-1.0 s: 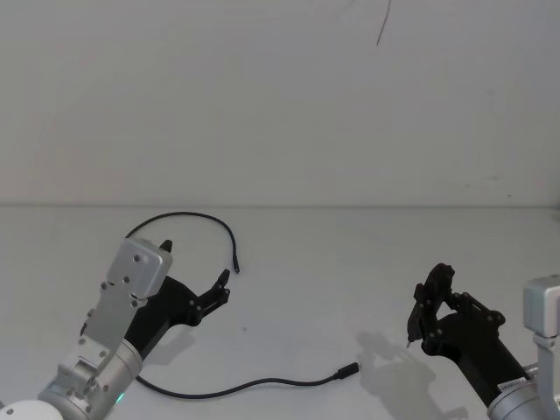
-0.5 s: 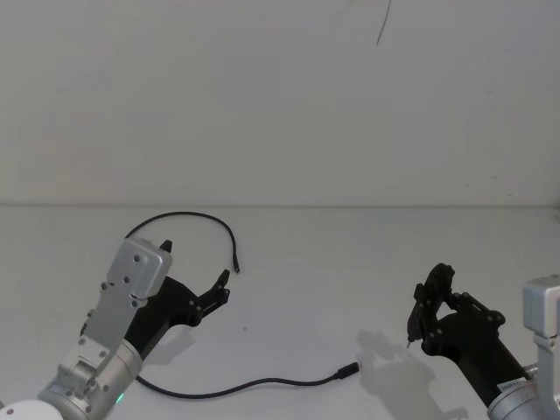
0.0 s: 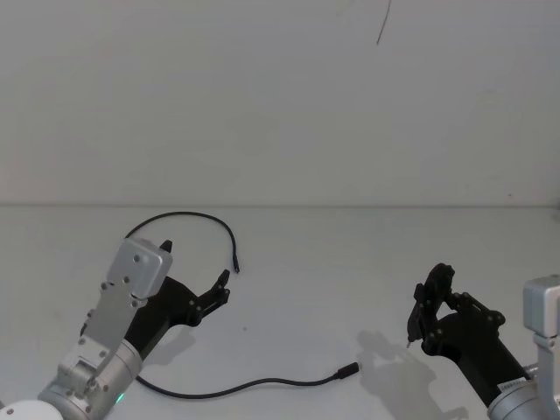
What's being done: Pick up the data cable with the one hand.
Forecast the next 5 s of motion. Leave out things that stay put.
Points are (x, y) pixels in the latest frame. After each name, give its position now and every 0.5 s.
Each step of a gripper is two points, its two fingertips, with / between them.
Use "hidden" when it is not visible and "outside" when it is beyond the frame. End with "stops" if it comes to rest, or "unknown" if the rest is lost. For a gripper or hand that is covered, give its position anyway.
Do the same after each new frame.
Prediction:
robot's left gripper: (172, 242)/(227, 272) (172, 242)/(227, 272) (177, 244)/(231, 276) (196, 259)/(243, 300) (215, 282)/(250, 332) (224, 297)/(251, 348) (246, 314)/(268, 367) (255, 326)/(275, 381) (254, 336)/(274, 390) (258, 347)/(270, 383) (260, 360)/(264, 371)

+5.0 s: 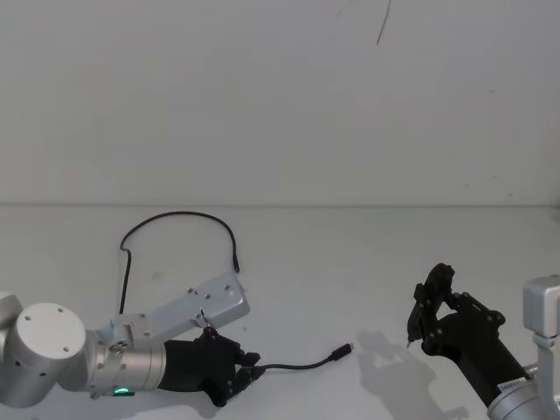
black data cable: (205, 310) (205, 306) (207, 300) (203, 292) (199, 286) stops
black electric screwdriver: (429, 301) (431, 294) (436, 278) (437, 262) (426, 242) (404, 235) (392, 232) (387, 233) (383, 235) (381, 236) (379, 238)
robot's left gripper: (260, 360)/(264, 371) (260, 364)/(261, 368) (263, 350)/(264, 353) (248, 328)/(249, 332) (241, 320)/(243, 324) stops
robot's right gripper: (422, 290)/(438, 286) (423, 289)/(438, 285) (429, 268)/(445, 264) (430, 252)/(446, 247) (419, 230)/(436, 225) (395, 222)/(411, 217) (384, 220)/(399, 215) (380, 221)/(394, 217) (376, 223)/(390, 218) (373, 226)/(387, 222) (372, 227)/(386, 222)

